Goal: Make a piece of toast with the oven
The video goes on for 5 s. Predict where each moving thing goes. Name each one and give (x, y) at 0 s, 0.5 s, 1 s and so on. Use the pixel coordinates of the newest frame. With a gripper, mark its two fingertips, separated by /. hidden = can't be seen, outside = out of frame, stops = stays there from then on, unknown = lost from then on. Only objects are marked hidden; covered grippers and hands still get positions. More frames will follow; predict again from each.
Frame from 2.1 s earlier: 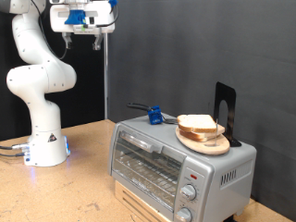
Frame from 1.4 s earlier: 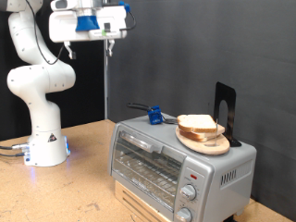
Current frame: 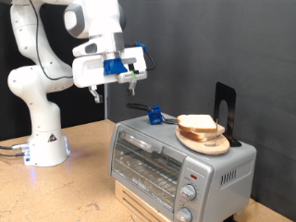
glass toaster oven door: (145, 167) (145, 167) (145, 167) (145, 167) (143, 167) (142, 168) (141, 168) (139, 169) (141, 168) (143, 168) (145, 167)
gripper: (101, 101)/(128, 96) (106, 109)/(133, 103) (115, 108)/(138, 97) (113, 122)/(137, 112) (105, 138)/(130, 129) (96, 155)/(123, 148) (91, 160)/(119, 152) (89, 162)/(116, 154) (88, 161)/(115, 152) (99, 158)/(124, 148) (116, 142)/(141, 132)

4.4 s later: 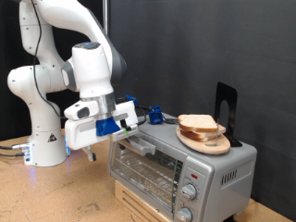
gripper: (95, 159)/(121, 149) (113, 148)/(137, 138) (123, 132)/(146, 122) (114, 132)/(138, 123) (104, 146)/(130, 139) (97, 154)/(123, 147) (110, 148)/(135, 139) (121, 137)/(144, 128) (115, 130)/(137, 121) (109, 139)/(133, 132) (103, 142)/(128, 135)

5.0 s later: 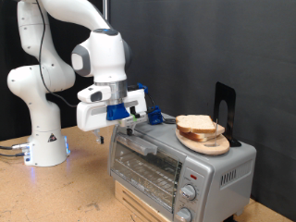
glass toaster oven door: (143, 168) (137, 170) (134, 173) (132, 175) (131, 176) (130, 177) (129, 178) (130, 178) (130, 177) (126, 183) (122, 190)
gripper: (103, 142)/(128, 135) (89, 146)/(116, 140) (80, 151)/(109, 145) (77, 163)/(107, 158) (76, 169)/(106, 163) (72, 171)/(102, 166) (70, 172)/(100, 168) (76, 171)/(106, 164) (77, 167)/(108, 160) (66, 173)/(98, 169) (57, 181)/(89, 178)

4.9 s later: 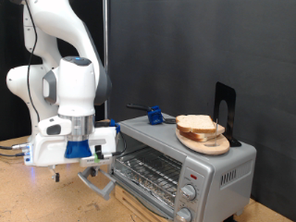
glass toaster oven door: (123, 187) (118, 200) (116, 207) (116, 209) stops
gripper: (60, 179)/(92, 175) (46, 196)/(79, 195) (45, 215)/(78, 214) (49, 219)/(82, 216) (50, 215)/(83, 210) (69, 188)/(98, 175) (74, 154)/(98, 138) (76, 143)/(101, 126) (107, 118)/(124, 101) (120, 105)/(134, 90) (128, 78)/(132, 70)

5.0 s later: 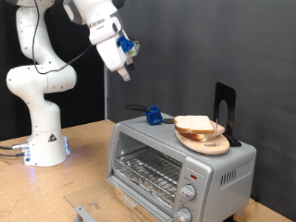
gripper: (128, 78)/(132, 70) (129, 73)/(133, 66) (132, 75)/(136, 68) (138, 87)/(138, 81) (144, 93)/(143, 86) (148, 100)/(147, 94) (152, 108)/(149, 102) (159, 121)/(156, 114) (162, 120)/(160, 113) (154, 111)/(154, 102) (146, 105)/(144, 96)

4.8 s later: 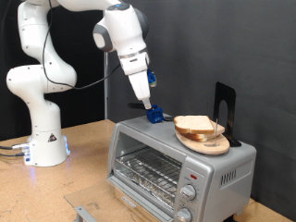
black-handled spatula with blue grip block: (156, 114) (156, 114) (156, 114) (156, 114) (156, 114) (156, 114) (156, 114) (156, 111) (157, 103) (151, 93) (132, 88)
gripper: (148, 107)/(147, 98) (147, 104)/(142, 96) (148, 105)/(142, 97) (151, 110)/(144, 103) (154, 114)/(148, 107) (158, 118)/(151, 111) (157, 117)/(153, 112) (156, 116)/(153, 112) (155, 104)/(152, 100) (154, 97)/(152, 94) (129, 90)/(131, 87)

